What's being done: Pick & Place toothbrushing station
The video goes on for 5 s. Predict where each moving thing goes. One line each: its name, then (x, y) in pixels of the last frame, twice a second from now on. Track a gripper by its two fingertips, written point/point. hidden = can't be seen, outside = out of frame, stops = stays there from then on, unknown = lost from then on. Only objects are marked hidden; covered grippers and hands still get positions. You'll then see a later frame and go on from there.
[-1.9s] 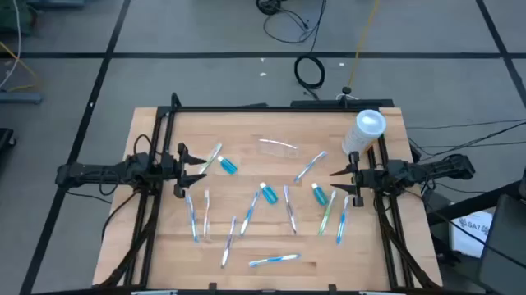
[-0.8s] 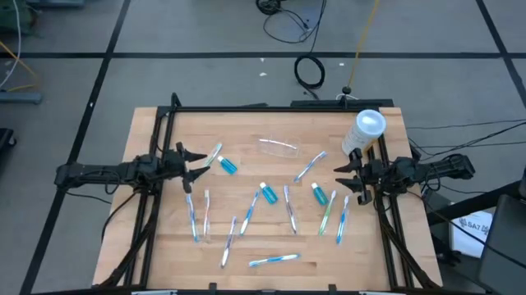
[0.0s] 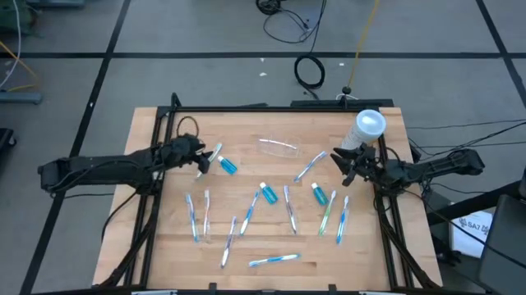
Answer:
green and white toothbrush: (210, 160) (210, 160) (209, 160) (208, 159) (210, 157) (226, 145) (238, 137) (262, 124) stops
robot's left gripper: (206, 145)/(214, 152) (207, 148)/(214, 155) (211, 150)/(219, 156) (214, 152)/(217, 155) (218, 151)/(218, 151) (239, 131)/(239, 132) (255, 129)/(255, 129) (277, 114)/(277, 114) (276, 118)/(276, 118) (270, 118)/(270, 118) (264, 115)/(270, 120)
robot's right gripper: (329, 158)/(332, 153) (323, 159)/(325, 154) (303, 156)/(306, 150) (290, 157)/(293, 151) (287, 163)/(290, 158) stops

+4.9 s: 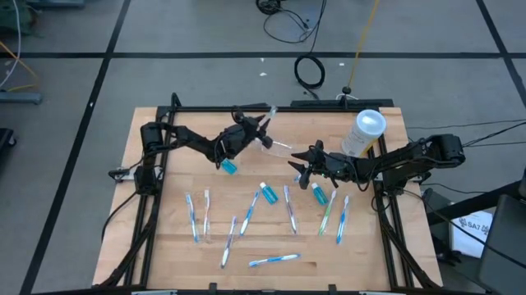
small blue mouthwash bottle: (227, 165) (227, 165) (227, 165) (227, 165) (227, 165) (227, 165) (227, 164) (229, 163) (236, 164) (245, 167) (251, 171)
robot's left gripper: (265, 115)/(270, 119) (249, 116)/(255, 123) (221, 136)/(226, 144) (210, 149)/(211, 158) (219, 154)/(217, 163) (224, 156)/(221, 164) (224, 158)/(221, 166) (223, 159)/(221, 164) (229, 160)/(227, 165) (247, 162)/(244, 166) (255, 160)/(252, 162)
robot's right gripper: (288, 161)/(291, 155) (288, 161)/(291, 155) (286, 159)/(289, 152) (285, 161)/(289, 153) (285, 161)/(289, 152) (285, 161)/(289, 152) (285, 161)/(289, 153) (285, 162)/(289, 153) (285, 161)/(289, 152) (285, 157)/(289, 149) (274, 163)/(278, 155)

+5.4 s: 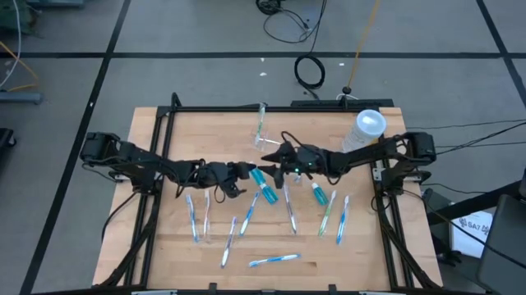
small blue mouthwash bottle: (256, 175) (256, 173) (258, 175) (261, 175) (261, 171) (262, 168) (262, 165) (268, 139) (271, 133) (270, 134) (263, 136)
robot's left gripper: (255, 166)/(252, 166) (256, 166)/(253, 165) (258, 169)/(256, 167) (260, 169)/(258, 167) (261, 170)/(257, 168) (258, 159)/(254, 162) (247, 140)/(247, 149) (231, 146)/(232, 158) (235, 152)/(233, 163) (236, 154)/(234, 165) (245, 150)/(244, 161)
robot's right gripper: (258, 168)/(261, 160) (259, 174)/(261, 166) (258, 172)/(260, 165) (258, 174)/(259, 169) (259, 174)/(259, 170) (260, 171)/(260, 168) (261, 163)/(262, 160) (265, 137)/(269, 133) (267, 132)/(270, 129) (267, 133)/(271, 130) (261, 139)/(263, 134)

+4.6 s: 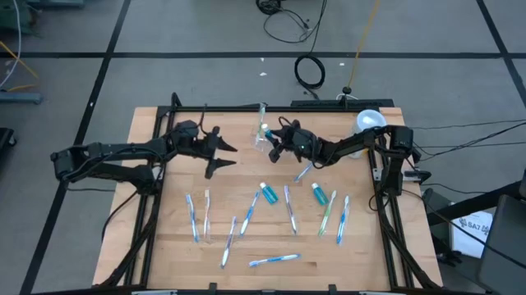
small blue mouthwash bottle: (269, 134) (262, 137) (256, 144) (251, 146) stops
robot's left gripper: (238, 151)/(236, 163) (247, 149)/(246, 161) (251, 146)/(251, 158) (253, 147)/(253, 159) (254, 152)/(254, 161) (254, 154)/(253, 160) (251, 155)/(251, 161) (251, 154)/(251, 159) (251, 153)/(251, 159) (251, 153)/(251, 159) (248, 148)/(250, 158)
robot's right gripper: (265, 136)/(268, 132) (259, 139)/(262, 134) (254, 146)/(256, 141) (252, 147)/(253, 142) stops

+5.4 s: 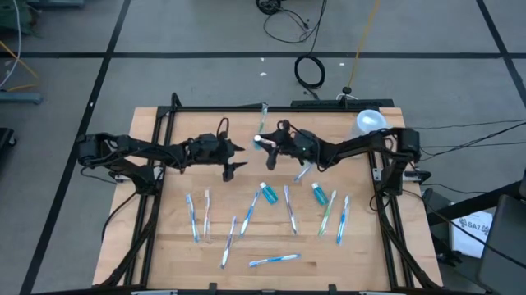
small blue mouthwash bottle: (258, 143) (270, 137) (277, 136) (279, 137) (279, 138) stops
robot's left gripper: (244, 151)/(246, 163) (243, 153)/(245, 166) (244, 153)/(245, 165) (244, 153)/(245, 165) (244, 153)/(245, 165) (244, 153)/(245, 165) (244, 153)/(245, 165) (244, 154)/(246, 166) (245, 161)/(246, 173) stops
robot's right gripper: (256, 140)/(259, 136) (266, 134)/(269, 130) (273, 133)/(277, 129) (275, 133)/(279, 130) (274, 133)/(277, 130) (276, 135)/(280, 132) (275, 136)/(280, 130) (271, 134)/(277, 127) (271, 158)/(275, 148) (291, 161)/(298, 156) (305, 160)/(314, 159)

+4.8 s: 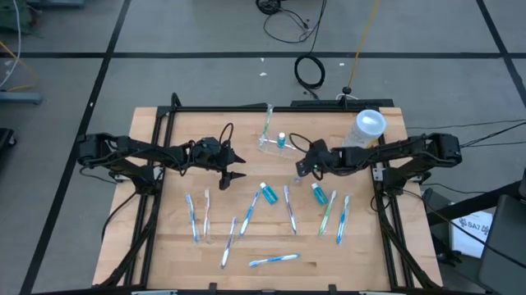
blue and white toothbrush: (310, 166) (310, 166) (309, 166) (309, 165) (315, 165) (316, 151) (300, 135) (292, 137) (290, 135) stops
small blue mouthwash bottle: (319, 194) (319, 194) (319, 194) (319, 194) (327, 200) stops
robot's right gripper: (303, 161)/(311, 159) (312, 162)/(321, 162) (310, 156)/(318, 158) (313, 156)/(318, 157) (315, 154)/(315, 154) (312, 139)/(312, 139) (297, 129)/(297, 129) (288, 130)/(288, 130) (287, 128)/(287, 128) (290, 123)/(290, 123) (289, 124)/(289, 124)

